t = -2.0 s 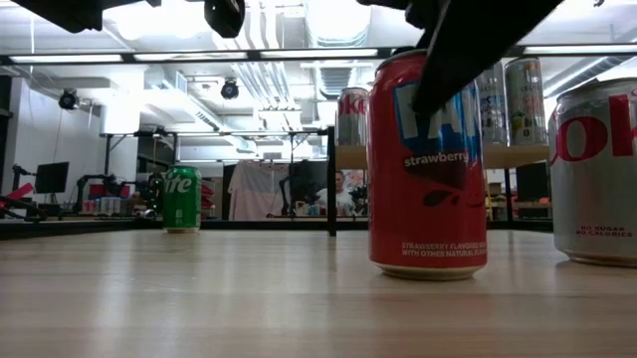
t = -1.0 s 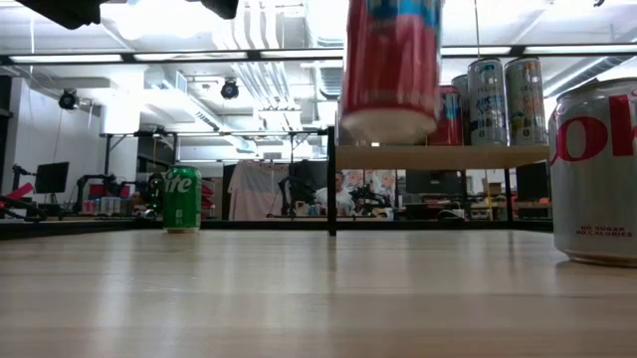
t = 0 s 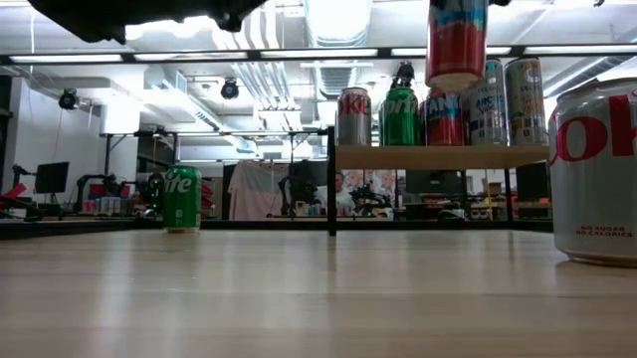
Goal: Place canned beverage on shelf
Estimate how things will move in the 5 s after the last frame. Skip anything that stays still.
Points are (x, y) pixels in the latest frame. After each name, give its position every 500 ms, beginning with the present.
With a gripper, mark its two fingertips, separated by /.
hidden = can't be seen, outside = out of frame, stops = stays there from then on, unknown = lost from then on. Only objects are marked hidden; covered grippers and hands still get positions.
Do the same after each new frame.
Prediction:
red strawberry Fanta can: (457, 33) (442, 41) (427, 49) (413, 57) (403, 58) (394, 55) (387, 45) (380, 25) (364, 18) (362, 11) (361, 11)
robot's left gripper: outside (348, 24)/(347, 22) (379, 69)/(386, 57) (395, 80)/(409, 69) (395, 82)/(410, 69) (388, 82)/(409, 67) (392, 73)/(408, 63) (388, 43)/(397, 32) (372, 38)/(376, 23) (372, 27)/(376, 8) (372, 27)/(376, 8)
robot's right gripper: (436, 6)/(445, 29) (439, 39)/(449, 58) (423, 29)/(432, 49) (392, 24)/(401, 44) (374, 33)/(389, 48) (366, 27)/(382, 42) (361, 24)/(378, 39) outside/(385, 4) outside outside outside

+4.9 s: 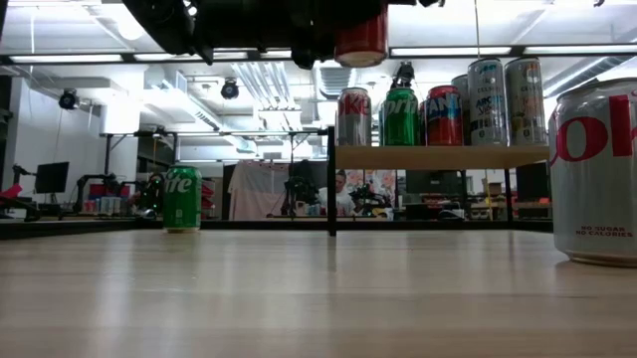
red strawberry Fanta can: (361, 12) (360, 8) (359, 3) (395, 32) (431, 60) (452, 81) (450, 91) (448, 100) (448, 105) stops
robot's left gripper: (372, 29)/(376, 11) (372, 26)/(375, 4) (369, 25)/outside (351, 24)/outside (299, 6)/outside (320, 31)/(322, 23) (382, 82)/(391, 77) (421, 100)/(432, 97) (449, 104)/(458, 104) (442, 106)/(450, 106) (443, 101)/(451, 101)
robot's right gripper: outside/(353, 0) outside outside outside/(394, 10) (421, 38)/(448, 48) (420, 64)/(449, 70) (423, 74)/(452, 77) (419, 89)/(448, 89) stops

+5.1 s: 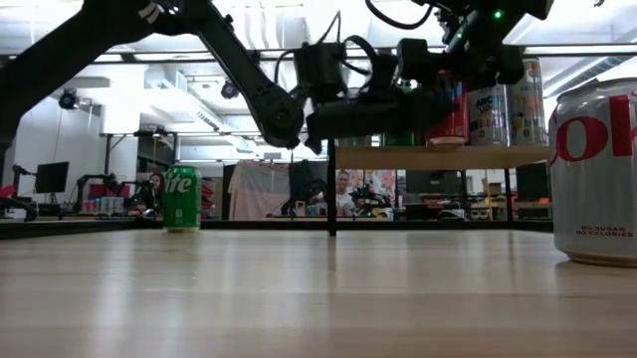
robot's left gripper: (447, 104)/(455, 104) (452, 114)/(460, 115) (446, 119)/(455, 119) (446, 120)/(455, 120) (446, 123)/(454, 123) stops
robot's right gripper: (420, 91)/(450, 93) (420, 92)/(451, 93) (419, 93)/(451, 94) (417, 94)/(451, 96) (416, 94)/(452, 95) (417, 92)/(452, 93) (415, 86)/(450, 87) (415, 84)/(450, 84) (415, 78)/(450, 79) (405, 57)/(439, 59) (382, 35)/(405, 43)

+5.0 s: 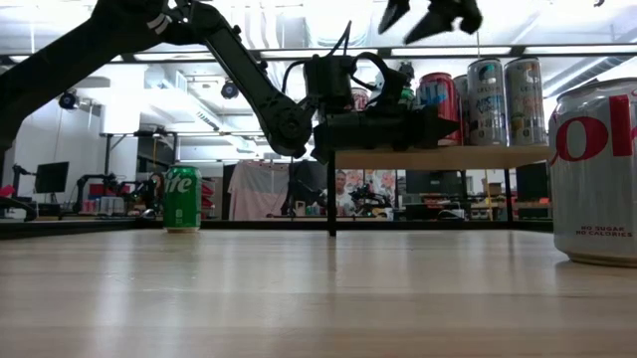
robot's right gripper: (382, 35)/(405, 43) (413, 51)/(413, 51) (417, 66)/(417, 66) (413, 77)/(413, 77) (416, 80)/(416, 80) (423, 81)/(423, 81) (434, 83)/(434, 83) (428, 70)/(428, 70) (441, 65)/(441, 65) (441, 67)/(441, 67) (442, 72)/(442, 72)

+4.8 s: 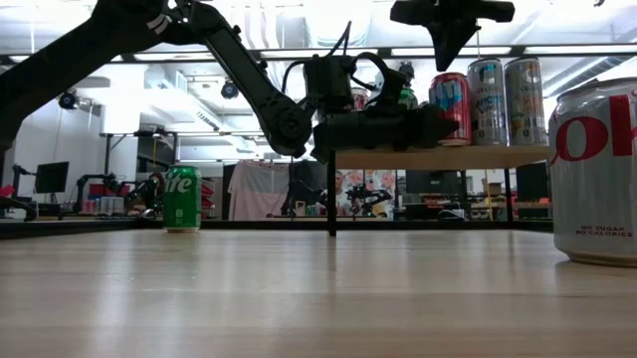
robot's left gripper: (444, 127)/(453, 128) (444, 127)/(453, 128) (444, 128)/(452, 128) (443, 128)/(452, 128) (443, 128)/(451, 128) (441, 128)/(449, 128) (442, 124)/(449, 123) (412, 69)/(418, 67) (344, 9)/(347, 4) (319, 9)/(323, 5) (318, 12)/(322, 9)
robot's right gripper: (442, 72)/(442, 72) (442, 71)/(442, 71) (418, 75)/(418, 75) (431, 80)/(431, 80) (436, 80)/(436, 80) (437, 79)/(437, 79) (428, 57)/(428, 57) (427, 36)/(427, 36) (431, 35)/(431, 35) (434, 47)/(434, 47) (443, 64)/(443, 64)

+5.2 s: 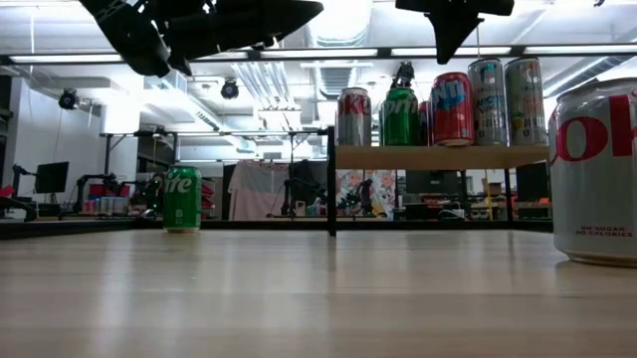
robot's left gripper: (318, 11)/(322, 8) (318, 9)/(322, 6) (317, 8)/(322, 6) (317, 8)/(322, 6) (317, 9)/(322, 6) (317, 7)/(321, 5) (317, 7)/(321, 5) (317, 8)/(322, 6) (318, 8)/(322, 6) (318, 10)/(322, 8) (335, 13)/(336, 12)
robot's right gripper: (443, 64)/(443, 64) (444, 68)/(444, 68) (449, 76)/(449, 76) (452, 74)/(452, 74) (454, 70)/(454, 70) (444, 67)/(444, 67) (443, 72)/(443, 72) (444, 74)/(444, 74) (445, 76)/(445, 76) (445, 73)/(445, 73) (434, 52)/(434, 52)

